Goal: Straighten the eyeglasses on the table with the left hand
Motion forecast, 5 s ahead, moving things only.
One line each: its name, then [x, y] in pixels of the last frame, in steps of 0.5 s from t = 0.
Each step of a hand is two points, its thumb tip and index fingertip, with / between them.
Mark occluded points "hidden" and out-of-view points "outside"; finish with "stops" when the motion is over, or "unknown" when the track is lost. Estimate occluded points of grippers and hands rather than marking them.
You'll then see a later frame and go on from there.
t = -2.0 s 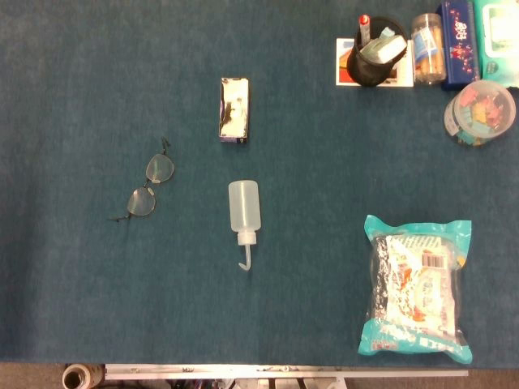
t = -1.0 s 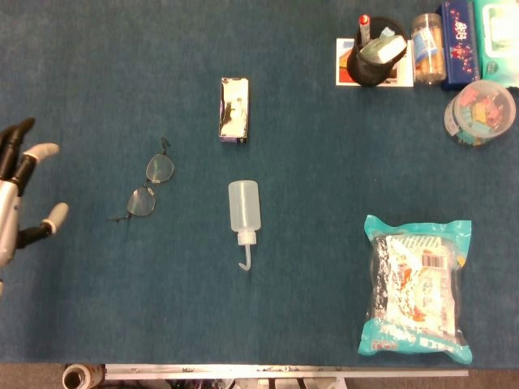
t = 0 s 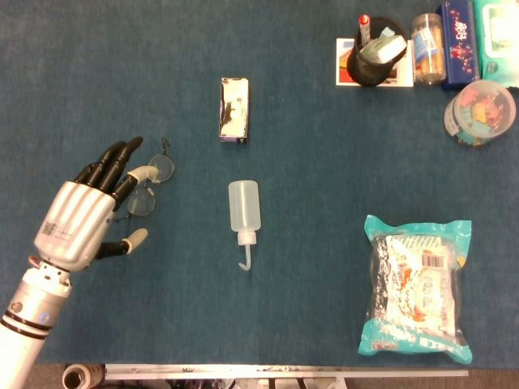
wire-frame eyeglasses: [149, 185] [149, 185] [149, 185] [149, 185] [149, 185] [149, 185] [144, 184] [139, 183] [138, 182] [133, 191] [128, 193]
left robot hand: [145, 231]/[157, 172] [159, 216]/[169, 159] [158, 216]/[168, 161] [154, 214]/[161, 159] [147, 214]/[151, 159] [127, 208]/[129, 154] [102, 197]/[102, 144] [89, 179]/[91, 128] [90, 168]/[92, 117] [87, 190]/[85, 137] [81, 185]/[78, 132]

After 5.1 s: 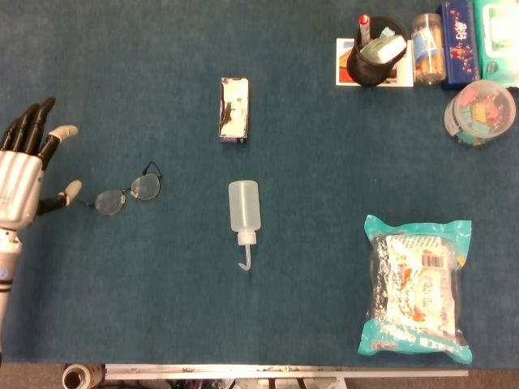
left robot hand: [79, 182]/[76, 130] [84, 172]/[81, 115] [86, 176]/[80, 112] [85, 183]/[70, 105] [69, 193]/[47, 115] [34, 192]/[5, 115] [34, 170]/[5, 93] [63, 163]/[30, 83] [73, 160]/[45, 82] [35, 159]/[5, 93] [35, 168]/[6, 104]

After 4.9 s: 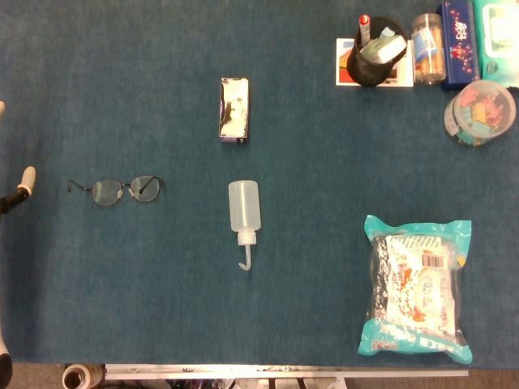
wire-frame eyeglasses: [123, 190] [123, 190] [125, 190] [126, 191] [122, 192] [118, 196] [117, 198] stops
left robot hand: [32, 168]/[2, 104] [46, 169]/[19, 104] [79, 168]/[58, 103] [106, 172]/[93, 107] [124, 179]/[118, 116] [132, 183]/[130, 121] [134, 185]/[131, 124] [101, 178]/[87, 115] [86, 178]/[64, 110] [114, 184]/[99, 113] [141, 189]/[136, 121]

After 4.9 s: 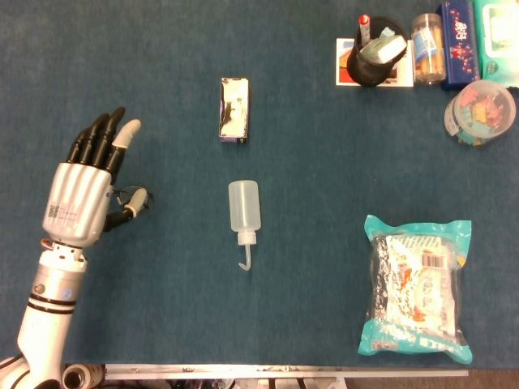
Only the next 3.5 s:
left robot hand: [144, 190]/[139, 122] [132, 186]/[126, 118] [117, 185]/[107, 119] [113, 185]/[102, 121] [115, 186]/[105, 124] [115, 185]/[104, 121] [91, 179]/[78, 113] [57, 173]/[41, 103]

